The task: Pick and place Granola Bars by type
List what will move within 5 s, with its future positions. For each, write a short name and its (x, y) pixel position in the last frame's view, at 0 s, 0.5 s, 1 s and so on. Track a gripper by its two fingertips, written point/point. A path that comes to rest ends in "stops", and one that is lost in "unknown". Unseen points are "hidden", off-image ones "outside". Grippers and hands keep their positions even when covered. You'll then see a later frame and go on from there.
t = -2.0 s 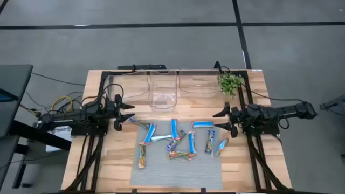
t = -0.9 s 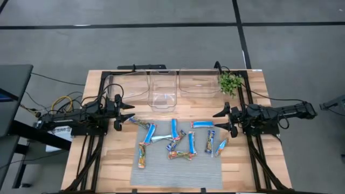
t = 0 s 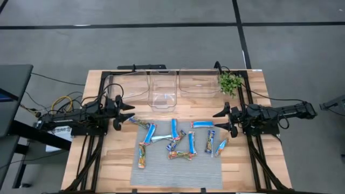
dark blue granola bar: (140, 123) (140, 123) (140, 123) (140, 123) (140, 123) (140, 123) hidden hidden (148, 123) (157, 116) (160, 111)
robot's left gripper: (135, 108)/(135, 114) (136, 113)/(134, 115) (133, 113)/(134, 118) (138, 117)/(137, 123) (141, 117)/(139, 123) (140, 118)/(139, 124) (141, 118)/(140, 124) (141, 121)/(140, 123) (143, 123)/(143, 125) (159, 114)/(159, 115) (161, 109)/(161, 110)

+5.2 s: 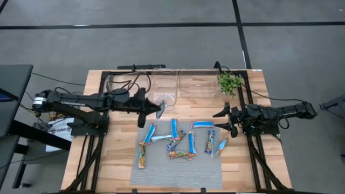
dark blue granola bar: (161, 109) (154, 83) (157, 81) (163, 95) (164, 99) stops
robot's left gripper: (161, 106)/(161, 108) (153, 73)/(153, 74) (157, 77)/(157, 78) (163, 94)/(163, 95) (163, 94)/(164, 97) (164, 89)/(166, 93) (160, 83)/(162, 87) (160, 113)/(160, 119) (154, 136)/(152, 141) (145, 129)/(147, 133) (148, 134)/(151, 137)

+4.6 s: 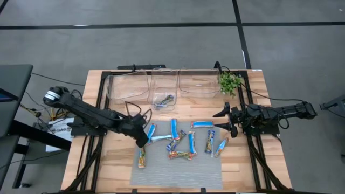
red and blue granola bar: (149, 134) hidden hidden hidden hidden (158, 132) stops
robot's left gripper: (144, 132)/(147, 135) (148, 133)/(151, 136) (148, 132)/(151, 135) (149, 133)/(150, 134) (161, 133)/(161, 134) (175, 123)/(175, 124) (163, 127)/(164, 128) (156, 128)/(159, 132) (156, 130)/(160, 135) (158, 133)/(161, 137) (157, 132)/(159, 135)

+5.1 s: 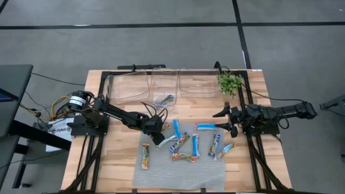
red and blue granola bar: (160, 131) (166, 124) (171, 117) (171, 103) (155, 79) (133, 75) (131, 83) (128, 93) stops
robot's left gripper: (157, 133)/(159, 134) (161, 129)/(162, 130) (173, 117)/(173, 118) (172, 105)/(172, 106) (155, 82)/(156, 82) (133, 77)/(134, 77) (130, 85)/(132, 86) (130, 86)/(134, 88) (141, 85)/(144, 87) (152, 97)/(153, 101) (157, 128)/(158, 131)

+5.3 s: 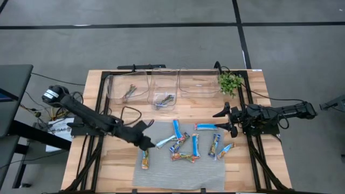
orange granola bar: (146, 156) (146, 156) (146, 156) (147, 155) (148, 155) (149, 154) (160, 145) (171, 137) (178, 123) (182, 105) (180, 78)
robot's left gripper: (153, 144)/(156, 146) (141, 147)/(145, 149) (143, 157)/(148, 159) (143, 155)/(148, 157) (144, 155)/(149, 157) (148, 155)/(149, 155) (163, 149)/(165, 150) (176, 139)/(177, 140) (179, 126)/(180, 127) (183, 106)/(183, 106) (180, 80)/(180, 80)

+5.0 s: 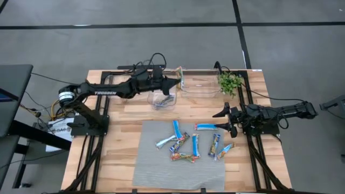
orange granola bar: (180, 78) (183, 79) (187, 81) (190, 82) (189, 84) stops
robot's left gripper: (180, 80)/(180, 80) (192, 73)/(192, 73) (195, 76)/(195, 76) (192, 74)/(194, 79) (196, 82)/(198, 87) (190, 125)/(187, 129) (181, 139)/(178, 144) (165, 135)/(165, 141) (165, 136)/(167, 141) (163, 137)/(165, 142) (165, 139)/(167, 144)

